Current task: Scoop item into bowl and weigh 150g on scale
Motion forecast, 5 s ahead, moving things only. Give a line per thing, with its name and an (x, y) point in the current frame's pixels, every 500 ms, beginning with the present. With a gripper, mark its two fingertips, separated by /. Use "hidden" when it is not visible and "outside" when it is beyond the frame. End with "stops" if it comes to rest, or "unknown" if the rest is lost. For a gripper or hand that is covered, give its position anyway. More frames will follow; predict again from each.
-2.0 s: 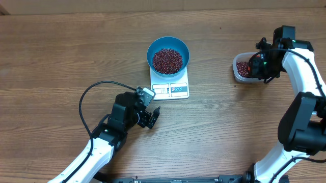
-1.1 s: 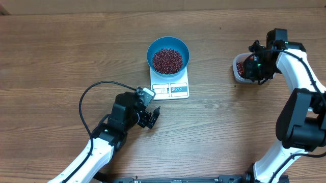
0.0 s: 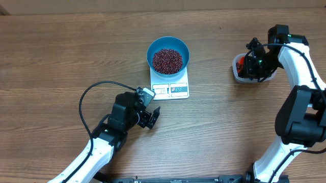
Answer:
red scoop with blue handle: (246, 65) (249, 65) (252, 65) (246, 57) (217, 54) (187, 51) (177, 49) stops
robot's right gripper: (240, 76)/(240, 76) (243, 74)/(243, 74) (250, 73)/(250, 73) (248, 63)/(248, 63) (206, 61)/(206, 61) (183, 63)/(183, 63) (181, 61)/(181, 61) (181, 59)/(181, 59) stops

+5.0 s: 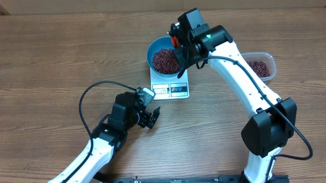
red scoop with blue handle: (178, 46) (179, 45) (178, 45) (178, 45) hidden hidden hidden hidden (266, 41) (260, 54) (254, 60)
robot's right gripper: (182, 57)/(182, 57) (183, 55)/(183, 55) (184, 55)/(184, 55) (184, 55)/(184, 55) (184, 53)/(184, 53) (184, 53)/(184, 53) (182, 53)/(182, 53) (227, 38)/(227, 38) (262, 59)/(262, 59) (256, 70)/(256, 70) (250, 76)/(250, 76)

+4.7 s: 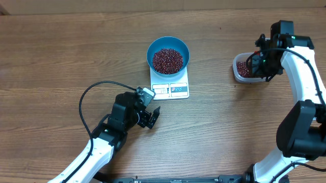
red scoop with blue handle: (259, 57) (251, 63) (248, 64) (250, 65) hidden hidden hidden hidden (251, 68) stops
robot's right gripper: (254, 73)/(254, 73) (247, 76)/(247, 76) (244, 77)/(244, 77) (247, 80)/(247, 80) (258, 79)/(258, 79) (258, 80)/(258, 80) (256, 80)/(256, 80) (253, 78)/(253, 78) (249, 77)/(249, 77) (246, 77)/(246, 77) (252, 78)/(252, 78)

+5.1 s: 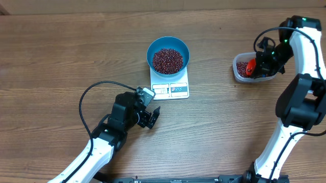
red scoop with blue handle: (254, 68) (254, 62) (244, 53) (215, 51) (197, 45) (181, 44) hidden hidden hidden hidden hidden
robot's right gripper: (253, 77)/(253, 77) (253, 71)/(253, 71) (240, 64)/(240, 64) (215, 62)/(215, 62) (194, 56)/(194, 56) (182, 58)/(182, 58) (181, 56)/(181, 56) (180, 54)/(180, 54) (181, 52)/(181, 52) (180, 52)/(180, 52) (187, 47)/(187, 47)

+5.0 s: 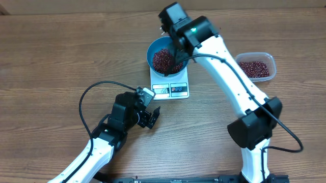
red scoop with blue handle: hidden (261, 9) (266, 17) (263, 47) (251, 64) (247, 70) (246, 74) stops
robot's right gripper: (187, 47)/(187, 47) (236, 25)/(236, 25) (258, 34)/(258, 34) (255, 54)/(255, 54) (245, 67)/(245, 67) (239, 72)/(242, 76) (235, 71)/(244, 83) (250, 69)/(263, 84) (243, 75)/(267, 81) (243, 95)/(269, 101) (247, 87)/(276, 90)

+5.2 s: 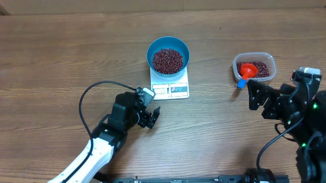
robot's left gripper: (138, 96)/(159, 109) (138, 96)/(159, 109) (138, 96)/(159, 109) (138, 97)/(158, 110) (138, 98)/(158, 111) (138, 98)/(158, 111) (135, 97)/(156, 110) (100, 88)/(127, 94) (80, 97)/(110, 98) (81, 103)/(111, 104) (85, 107)/(113, 107)
robot's right gripper: (250, 82)/(280, 85) (243, 86)/(273, 84) (236, 98)/(264, 95) (233, 102)/(260, 99) stops

